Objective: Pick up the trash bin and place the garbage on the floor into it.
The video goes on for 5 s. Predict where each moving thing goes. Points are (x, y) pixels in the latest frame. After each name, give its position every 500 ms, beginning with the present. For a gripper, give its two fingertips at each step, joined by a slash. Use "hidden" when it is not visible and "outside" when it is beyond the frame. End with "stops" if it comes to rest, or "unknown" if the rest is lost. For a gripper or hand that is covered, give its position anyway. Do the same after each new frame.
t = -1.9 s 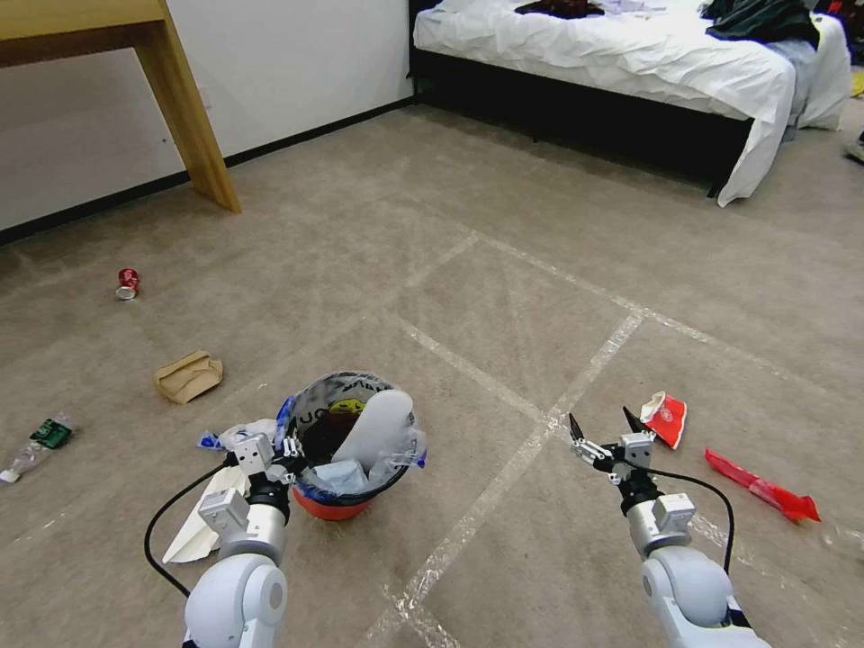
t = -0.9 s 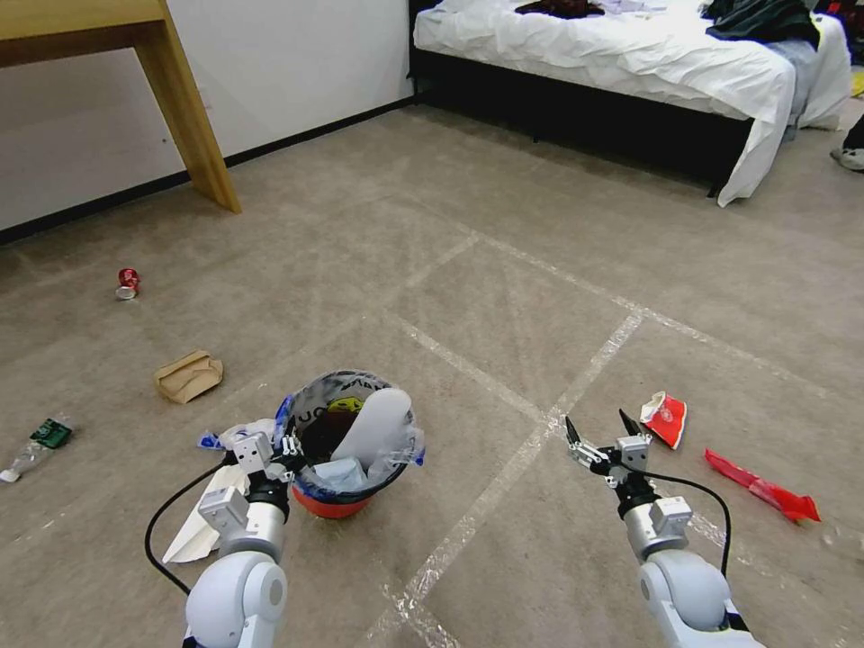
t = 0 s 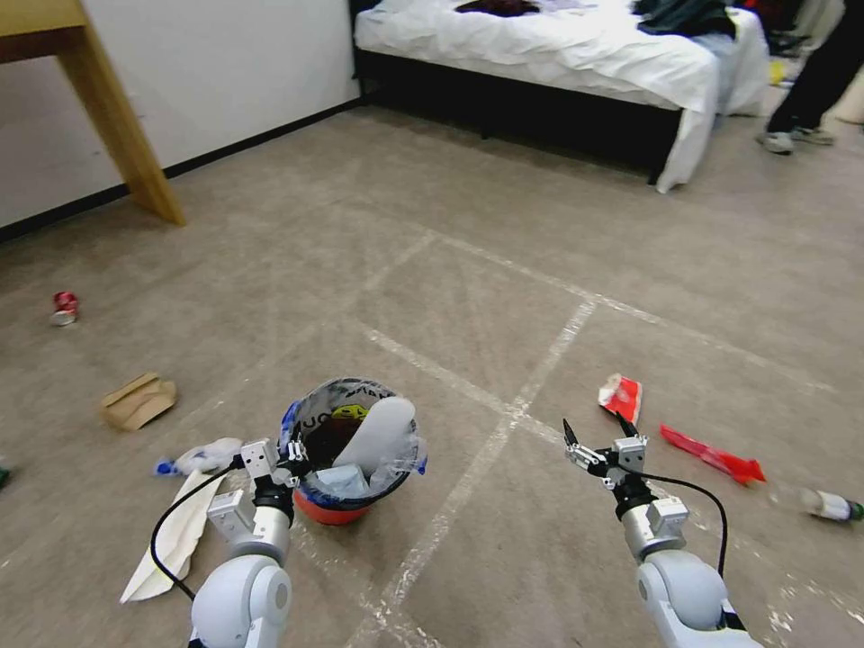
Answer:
long red plastic wrapper: (713, 455) (622, 409) (586, 394) (586, 394) (574, 390) (570, 389) (567, 388) (555, 386) (542, 383) (535, 381) (507, 376)
clear plastic bottle with green cap: (817, 504) (709, 433) (670, 412) (670, 412) (656, 405) (651, 402) (648, 401) (634, 396) (621, 391) (612, 388) (582, 378)
robot's right gripper: (620, 414)/(566, 421) (618, 416)/(565, 422) (623, 417)/(569, 423) (621, 414)/(568, 421) (623, 416)/(569, 423) (618, 416)/(565, 424) (619, 416)/(566, 424) (622, 416)/(568, 423) (621, 413)/(567, 420) (632, 408)/(577, 412) (635, 405)/(580, 409)

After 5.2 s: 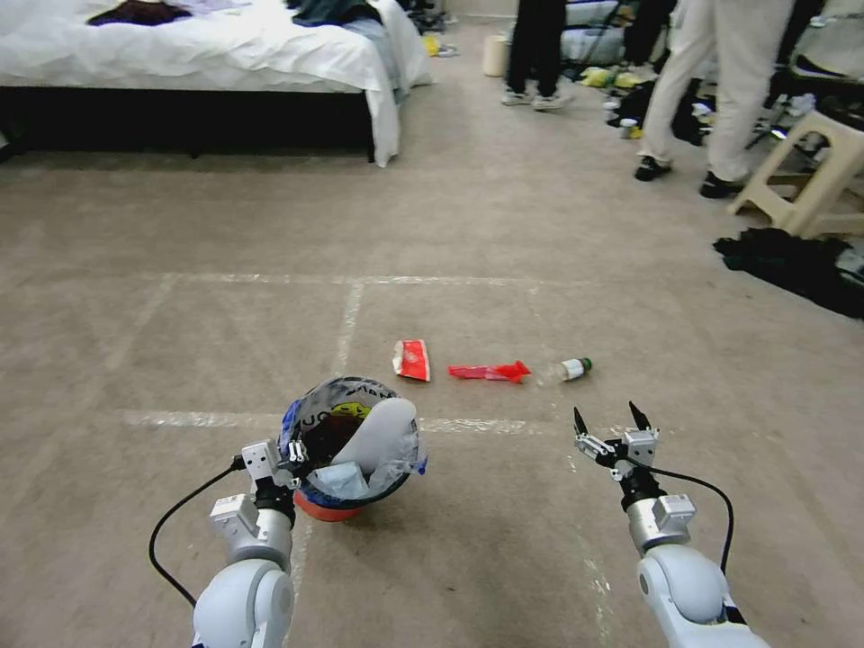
red trash bin with plastic liner: (352, 448) (349, 446) (345, 443) (340, 442) (327, 441) (313, 439) (310, 440) (305, 440) (299, 441) (302, 444) (301, 450)
long red plastic wrapper: (490, 373) (488, 404) (487, 435) (486, 455) stops
clear plastic bottle with green cap: (563, 371) (568, 401) (572, 431) (575, 451) stops
robot's left gripper: (295, 425)/(297, 424) (289, 423)/(291, 422) (288, 421)/(291, 420) (284, 421)/(286, 420) (268, 420)/(271, 419) (254, 420)/(257, 419) (254, 421)/(257, 420) (242, 423)/(245, 422) (238, 422)/(241, 421) (243, 427)/(246, 426) (243, 432)/(245, 431)
robot's right gripper: (633, 405)/(577, 410) (630, 407)/(576, 412) (634, 405)/(579, 410) (633, 398)/(578, 404) (644, 350)/(591, 364) (639, 308)/(596, 332) (573, 302)/(540, 330) (463, 321)/(449, 359) (460, 367)/(467, 408) (477, 406)/(487, 445) (486, 429)/(497, 468)

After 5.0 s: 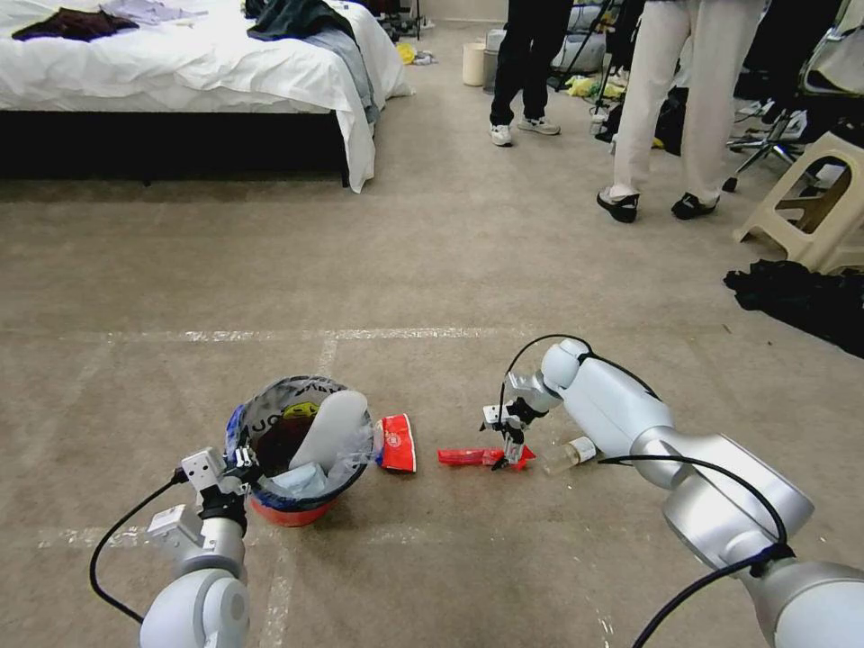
red trash bin with plastic liner: (301, 450) (302, 451) (304, 452) (305, 453) (306, 455) (308, 452) (309, 449) (312, 448) (321, 453) (329, 456) (340, 456)
long red plastic wrapper: (486, 456) (486, 456) (486, 456) (486, 456) (486, 456) (486, 435) (486, 413) (485, 375) (483, 269) (425, 238) (357, 284)
robot's left gripper: (243, 432)/(245, 431) (246, 432)/(248, 430) (245, 434)/(248, 433) (247, 435)/(249, 434) (248, 436)/(251, 435) (249, 436)/(252, 434) (254, 432)/(256, 431) (251, 425)/(253, 424) (260, 430)/(263, 429) (271, 434)/(273, 433) (282, 433)/(284, 432)
robot's right gripper: (486, 429)/(497, 468) (499, 434)/(506, 474) (504, 435)/(506, 474) (502, 433)/(501, 469) (498, 448)/(497, 464) (497, 455)/(497, 455) (487, 437)/(487, 437) (493, 380)/(493, 380) (486, 278)/(486, 278) (419, 259)/(419, 259) (355, 300)/(355, 300)

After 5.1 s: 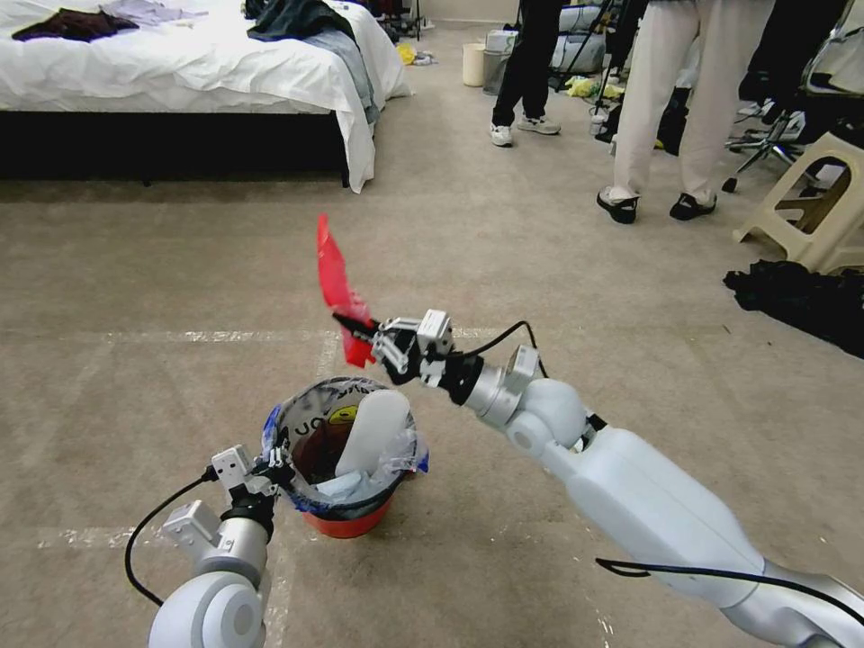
red trash bin with plastic liner: (342, 456) (344, 457) (345, 458) (343, 457) (336, 455) (332, 454) (332, 455) (320, 448) stops
long red plastic wrapper: (343, 293) (344, 336) (343, 382) (331, 430) (325, 428) (321, 427) (321, 428) (312, 423) stops
robot's left gripper: (283, 433)/(286, 432) (283, 431)/(285, 430) (287, 434)/(290, 433) (284, 434)/(286, 432) (273, 431)/(275, 430) (275, 431)/(277, 430) (274, 432)/(277, 431) (259, 426)/(262, 425) stops
robot's right gripper: (340, 317)/(339, 318) (338, 369)/(338, 369) (360, 370)/(345, 399) (400, 341)/(369, 391) (562, 272)/(516, 300) (606, 325)/(559, 346) (607, 338)/(562, 358) (587, 329)/(543, 352) (604, 339)/(562, 363) (605, 326)/(572, 358) (565, 349)/(578, 392)

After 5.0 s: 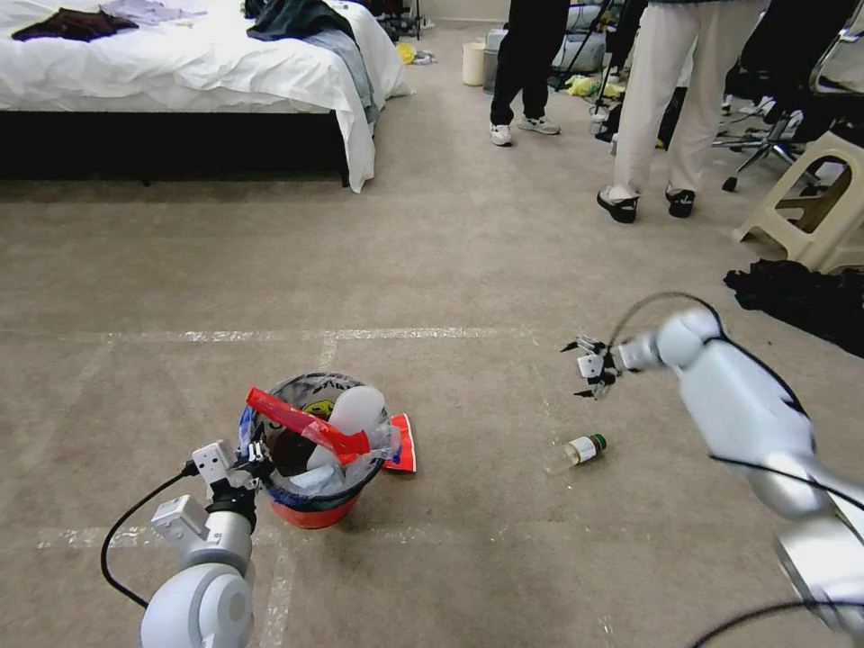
clear plastic bottle with green cap: (575, 452) (575, 452) (575, 452) (575, 452) (575, 452) (574, 455) (572, 457) (568, 450) (521, 380) (441, 277) (343, 290)
robot's right gripper: (565, 349)/(578, 392) (541, 405)/(569, 442) (579, 434)/(610, 472) (564, 428)/(586, 468) (559, 440)/(575, 481) (558, 441)/(571, 479) (557, 449)/(564, 473) (557, 446)/(560, 462) (521, 405)/(519, 417) (439, 254)/(429, 264) (335, 250)/(326, 265)

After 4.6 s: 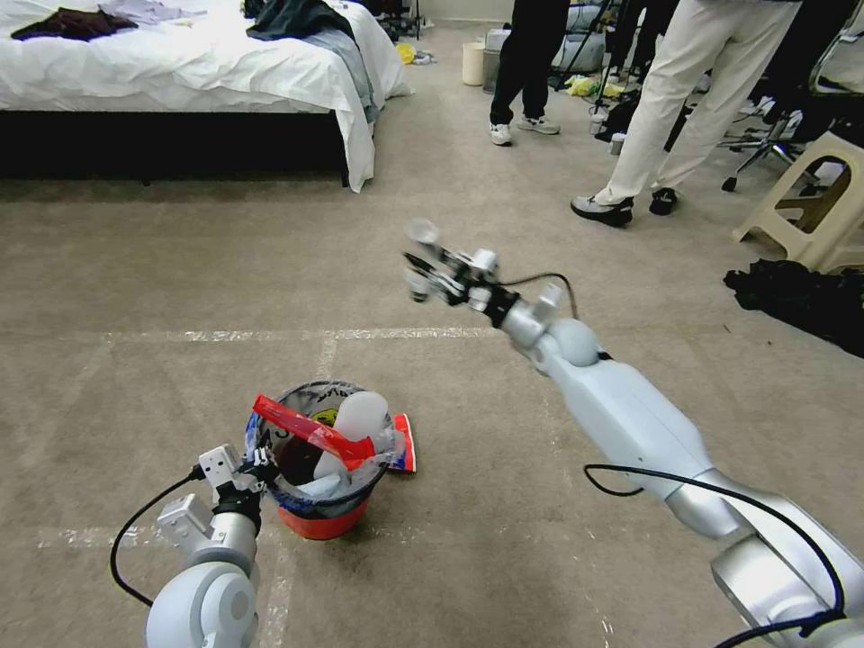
red trash bin with plastic liner: (323, 459) (317, 455) (316, 451) (316, 448) (306, 449) (298, 449) (295, 447) (268, 451) (241, 458) (234, 458) (231, 456)
long red plastic wrapper: (315, 431) (309, 427) (308, 421) (305, 418) (300, 423) (295, 426) (292, 424) (267, 428) (239, 434) (231, 433) (228, 432)
clear plastic bottle with green cap: (421, 261) (324, 297) (324, 383) (333, 410) (318, 434) (304, 453) (300, 452) (275, 458) (250, 463) (244, 462) (243, 460)
robot's left gripper: (265, 435)/(267, 434) (260, 433)/(263, 432) (258, 428)/(261, 427) (259, 427)/(261, 426) (254, 426)/(257, 425) (240, 431)/(243, 430) (238, 428)/(241, 426) (205, 432)/(208, 430) (177, 442)/(180, 440) (167, 441)/(169, 440) (170, 442)/(173, 440)
robot's right gripper: (415, 239)/(405, 250) (325, 261)/(317, 277) (317, 350)/(309, 367) (329, 388)/(317, 418) (354, 359)/(331, 416) (445, 293)/(407, 327) (458, 323)/(424, 351) (407, 325)/(377, 355) (387, 350)/(357, 380) (412, 384)/(376, 399) (412, 394)/(374, 406)

